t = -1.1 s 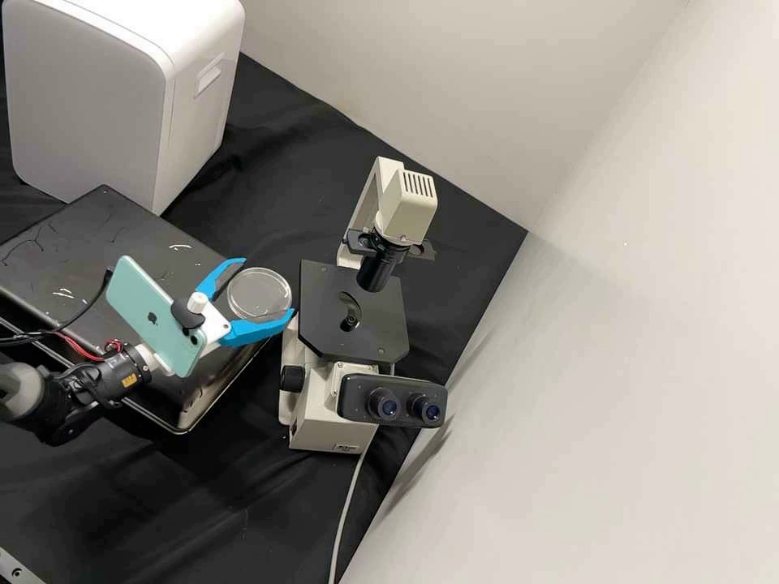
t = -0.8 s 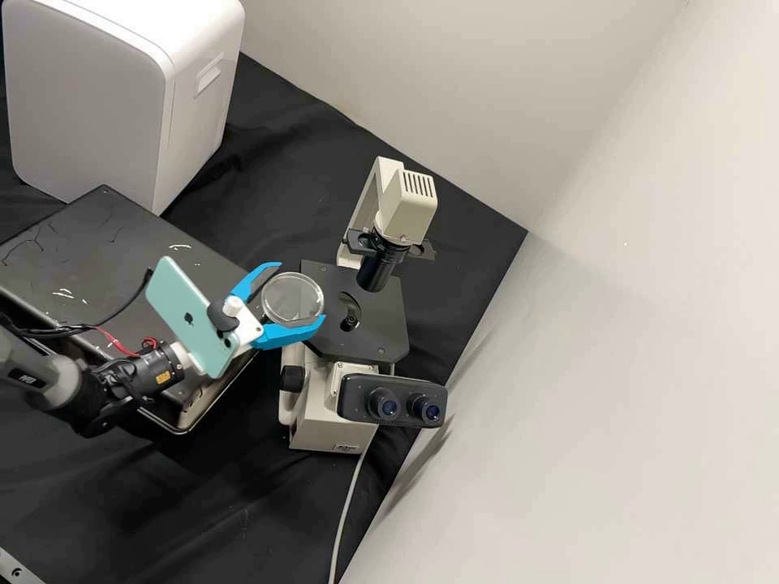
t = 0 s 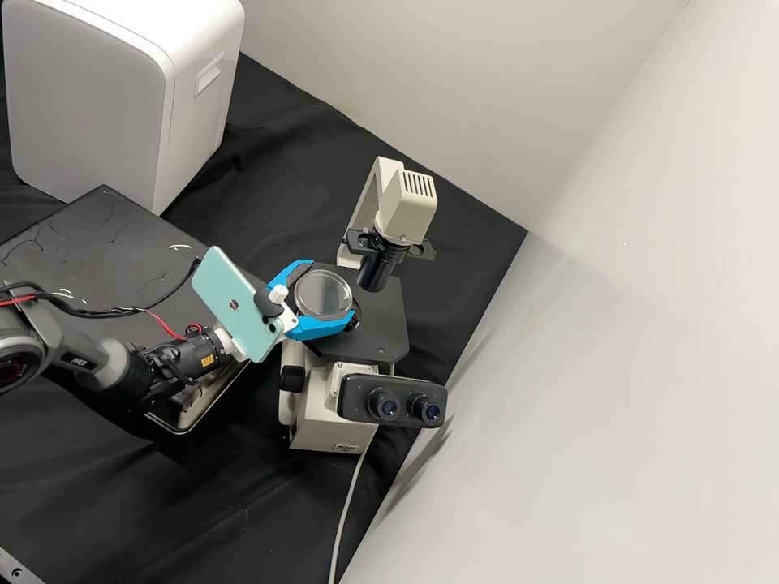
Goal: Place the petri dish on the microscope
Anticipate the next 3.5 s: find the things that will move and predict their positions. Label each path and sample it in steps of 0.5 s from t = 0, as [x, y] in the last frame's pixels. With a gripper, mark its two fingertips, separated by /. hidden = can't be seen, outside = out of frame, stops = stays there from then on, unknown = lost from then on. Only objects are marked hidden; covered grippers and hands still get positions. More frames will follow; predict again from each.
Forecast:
clear petri dish: [323, 294] [329, 291] [336, 291] [339, 290] [342, 290] [340, 295] stops
blue two-finger gripper: [313, 262]/[354, 313] [319, 259]/[359, 307] [325, 260]/[366, 305] [327, 259]/[369, 304] [330, 258]/[372, 303] [322, 254]/[376, 309] [312, 252]/[375, 317] [304, 255]/[369, 324]

